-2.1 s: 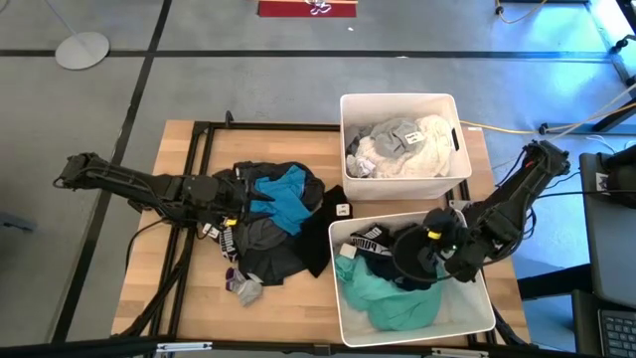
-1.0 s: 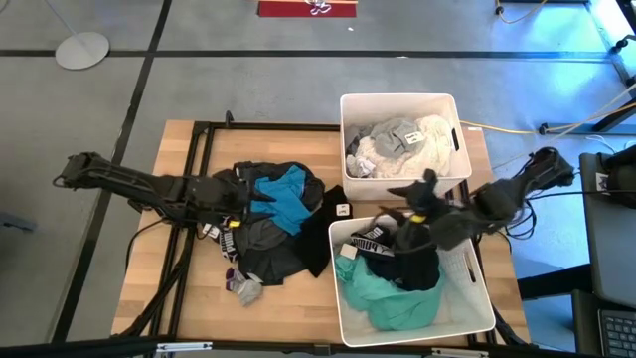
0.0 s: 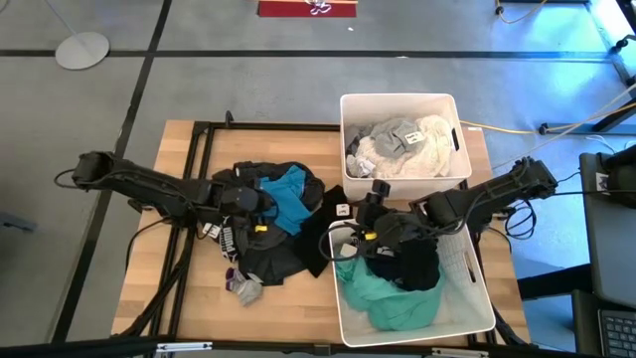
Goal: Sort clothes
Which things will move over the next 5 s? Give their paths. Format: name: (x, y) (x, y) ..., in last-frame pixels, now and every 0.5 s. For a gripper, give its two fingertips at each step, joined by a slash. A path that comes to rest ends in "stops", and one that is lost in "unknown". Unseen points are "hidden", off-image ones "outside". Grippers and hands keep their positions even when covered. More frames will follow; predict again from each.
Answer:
blue garment: (282, 198) (282, 198) (285, 196) (289, 196) (293, 201) (290, 203) (287, 204) (286, 205) (303, 198) (339, 210) (372, 252)
robot's left gripper: (276, 206)/(276, 218) (279, 210)/(279, 220) (280, 211)/(280, 211) (288, 203)/(288, 203) (289, 194)/(289, 195) (289, 199)/(289, 200) (289, 200)/(289, 202) (289, 199)/(289, 200) (281, 190)/(281, 202) (272, 194)/(273, 205) (273, 197)/(275, 208)
robot's right gripper: (344, 221)/(348, 205) (344, 221)/(348, 205) (344, 221)/(348, 205) (339, 221)/(344, 204) (311, 213)/(315, 196) (291, 208)/(295, 192) (288, 205)/(290, 198) (289, 200)/(289, 198) (300, 190)/(301, 188) (346, 199)/(346, 196) (389, 247)/(389, 244)

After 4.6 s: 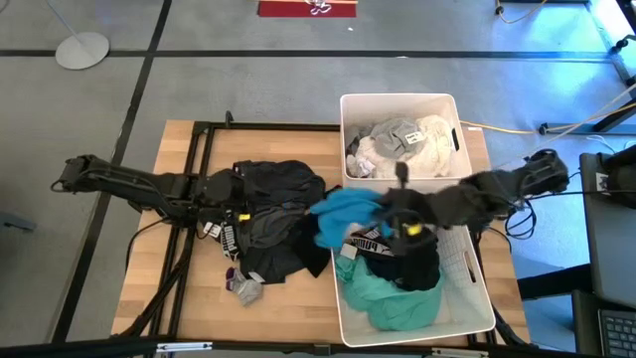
blue garment: (349, 215) (378, 261) (372, 266) (367, 265) stops
dark gray boxer briefs: (254, 231) (254, 231) (254, 231) (254, 231) (254, 231) (257, 230) (261, 228) (266, 226) (285, 227) (290, 227) (291, 228)
robot's left gripper: (272, 196)/(273, 206) (273, 197)/(275, 208) (274, 197)/(275, 207) (273, 197)/(275, 207) (274, 208)/(275, 219) (259, 216)/(261, 226) (263, 227)/(263, 233) (271, 231)/(271, 231) (284, 218)/(284, 218) stops
robot's right gripper: (358, 208)/(358, 205) (389, 254)/(389, 251) (373, 243)/(373, 241) (374, 261)/(377, 246) (354, 235)/(358, 214) (335, 229)/(338, 208) (333, 232)/(336, 211) (333, 233)/(335, 212) (312, 230)/(313, 207) (290, 226)/(292, 206) (286, 228)/(287, 214)

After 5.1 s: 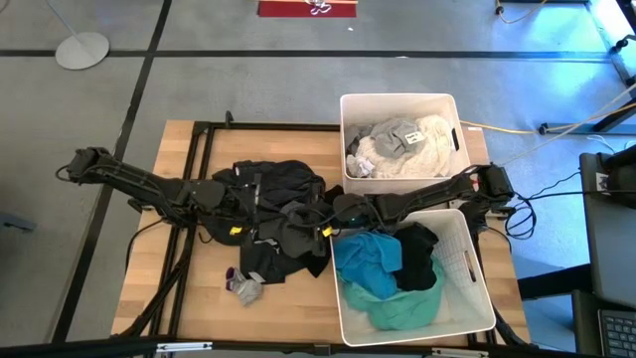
dark gray boxer briefs: (291, 229) (305, 219) (319, 210) (344, 220) (386, 261) (381, 270) (373, 264) (370, 264) stops
robot's left gripper: (287, 214)/(287, 215) (285, 209)/(284, 217) (265, 203)/(264, 216) (266, 206)/(266, 218) (268, 206)/(267, 218) (268, 205)/(268, 218) (269, 206)/(269, 218) (294, 217)/(294, 229) (316, 216)/(317, 227) (330, 227)/(330, 237) (328, 233)/(328, 233)
robot's right gripper: (287, 226)/(287, 216) (288, 217)/(288, 214) (303, 199)/(303, 197) (349, 194)/(349, 192) (389, 249)/(389, 247) (375, 254)/(375, 253) (367, 252)/(370, 243) (362, 255)/(368, 241) (361, 249)/(366, 236) stops

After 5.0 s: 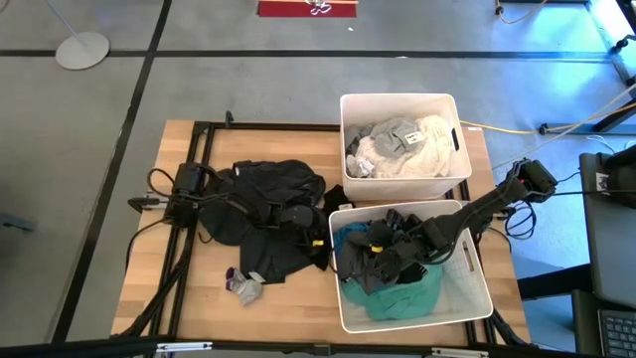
small black garment with tag: (324, 228) (313, 227) (302, 234) (301, 232) (297, 228) (294, 223) (297, 218) (306, 215) (324, 214) (355, 216) (386, 218)
robot's left gripper: (328, 233)/(328, 233) (310, 234)/(310, 234) (303, 231)/(303, 231) (300, 226)/(300, 226) (298, 221)/(298, 221) (293, 215)/(293, 215) (294, 212)/(293, 215) (276, 200)/(276, 214) (260, 199)/(260, 213) stops
robot's right gripper: (360, 246)/(366, 233) (359, 250)/(364, 237) (363, 254)/(367, 239) (351, 236)/(355, 219) (306, 233)/(308, 216) (293, 232)/(294, 215) (294, 219)/(294, 216) (298, 214)/(298, 212) (349, 217)/(350, 215) (383, 233)/(384, 231) (409, 220)/(410, 218)

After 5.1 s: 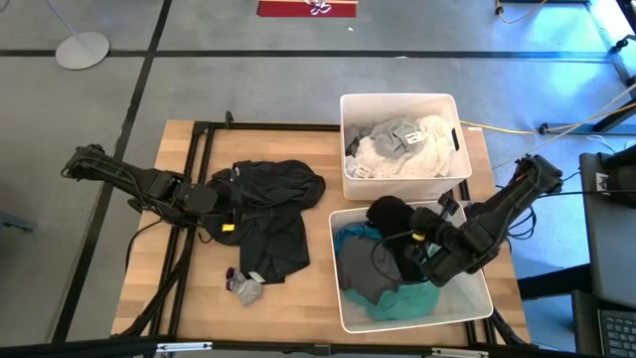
small black garment with tag: (393, 219) (397, 225) (401, 228) (405, 230) stops
gray and purple sock: (244, 286) (244, 286) (244, 286) (244, 286) (245, 286) (248, 284) (252, 271) (268, 228) (282, 211) (287, 209) (288, 205)
robot's left gripper: (262, 202)/(263, 215) (262, 202)/(263, 215) (263, 206)/(263, 219) (251, 254)/(249, 266) (250, 283)/(247, 296) (253, 286)/(252, 294) (252, 276)/(252, 277) (267, 226)/(267, 227) (282, 212)/(282, 213) (287, 211)/(287, 212) (287, 208)/(287, 212)
robot's right gripper: (408, 221)/(410, 219) (420, 245)/(431, 232) (382, 226)/(391, 206) (361, 212)/(372, 193) (361, 210)/(373, 191) (357, 214)/(368, 196) (350, 223)/(359, 203) (323, 225)/(328, 202) (289, 225)/(293, 203) (286, 220)/(290, 202) (289, 211)/(289, 209)

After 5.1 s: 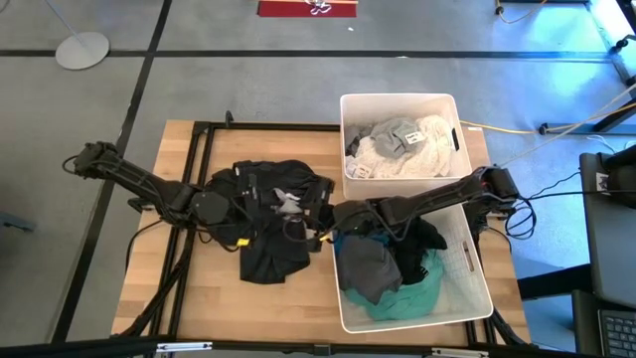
gray and purple sock: (288, 204) (327, 167) (367, 132) (357, 151) (356, 156) stops
large black garment: (265, 213) (265, 213) (265, 213) (265, 213) (265, 213) (265, 213) (264, 220) (269, 220) (275, 218) stops
robot's left gripper: (287, 205)/(288, 213) (268, 202)/(269, 217) (262, 204)/(264, 218) (259, 205)/(262, 219) (265, 197)/(269, 209) (275, 191)/(278, 203) (274, 216)/(275, 227) (281, 215)/(280, 225) (282, 214)/(282, 215) (281, 204)/(281, 204) (282, 203)/(282, 204)
robot's right gripper: (289, 208)/(290, 205) (329, 170)/(331, 167) (372, 132)/(375, 128) (362, 135)/(376, 122) (351, 153)/(364, 136) (350, 154)/(363, 137) (349, 157)/(361, 141) (348, 159)/(360, 142) (348, 159)/(361, 142) (325, 189)/(331, 167) (296, 212)/(299, 189)

